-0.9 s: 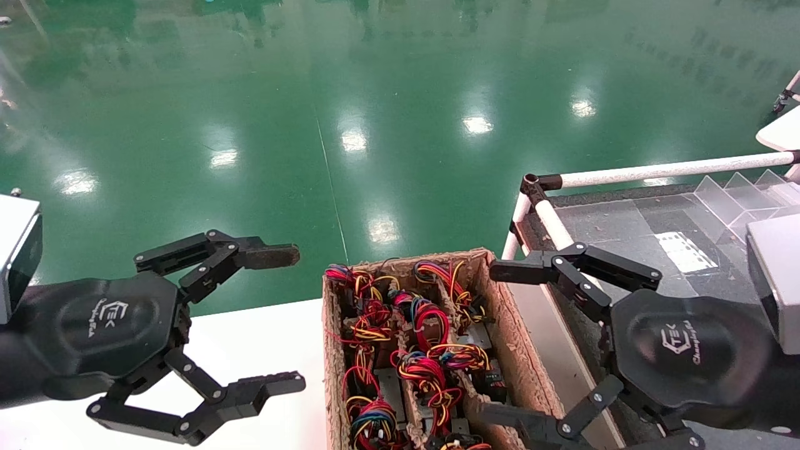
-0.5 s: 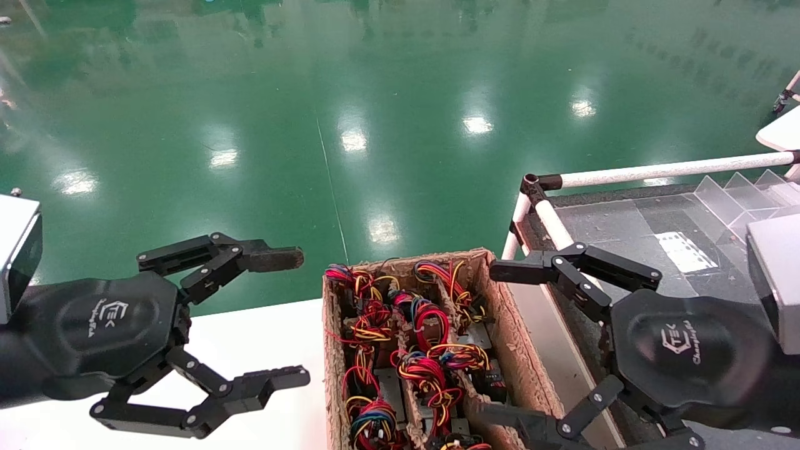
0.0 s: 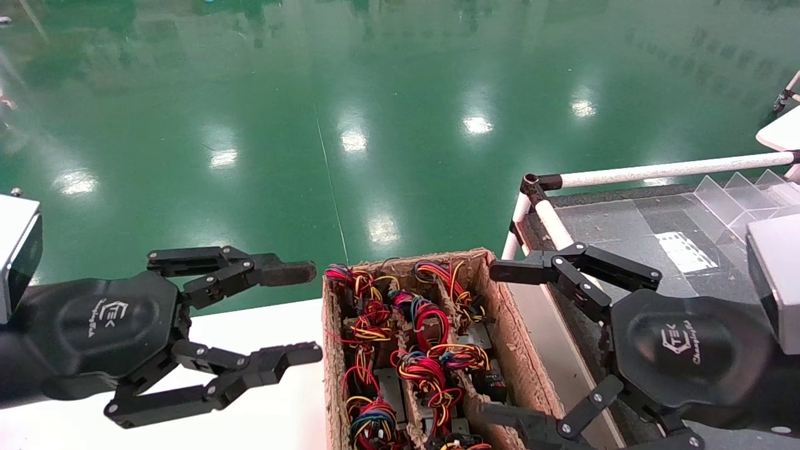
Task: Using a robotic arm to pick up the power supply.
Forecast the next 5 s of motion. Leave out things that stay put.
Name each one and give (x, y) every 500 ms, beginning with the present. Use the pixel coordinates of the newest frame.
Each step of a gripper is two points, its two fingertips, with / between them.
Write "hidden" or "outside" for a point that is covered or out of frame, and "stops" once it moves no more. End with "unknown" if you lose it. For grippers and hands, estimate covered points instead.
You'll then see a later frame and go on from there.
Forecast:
grey power supply with coloured cables: (481, 384) (481, 384) (481, 384) (481, 384) (481, 384) (481, 383) (481, 382) (481, 381) (478, 372) (476, 362) (499, 302)
robot's left gripper: (312, 360)/(311, 265) (323, 330)/(322, 287) (325, 312)/(325, 303) (325, 313)/(325, 302) (323, 331)/(321, 286) (311, 361)/(311, 264) (300, 379)/(301, 253) stops
robot's right gripper: (482, 410)/(489, 297) (482, 410)/(489, 297) (482, 410)/(489, 297) (482, 409)/(489, 297) (465, 395)/(477, 310) (462, 393)/(474, 327) (466, 387)/(476, 332) (461, 371)/(468, 337) (455, 364)/(457, 352) (456, 338)/(457, 331) (483, 256)/(485, 250)

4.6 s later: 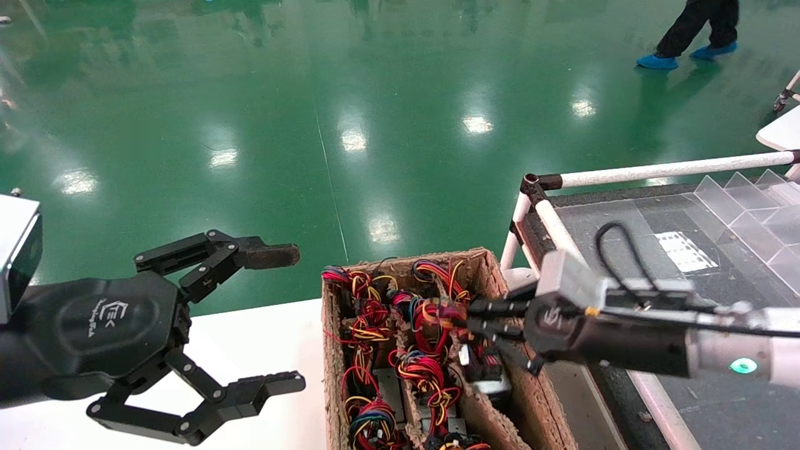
grey power supply with coloured cables: (475, 360) (505, 287) (534, 214) (571, 184) (613, 182) (623, 194) (591, 184) (576, 174) (576, 177) (579, 179) (578, 185)
robot's right gripper: (458, 325)/(459, 319) (494, 234)/(497, 228) (561, 124)/(565, 119) (601, 65)/(605, 61) (642, 71)/(646, 67) (640, 108)/(645, 104) (590, 107)/(594, 103) (566, 99)/(570, 95) (563, 107)/(567, 104) (564, 112)/(571, 107) (561, 132)/(578, 115)

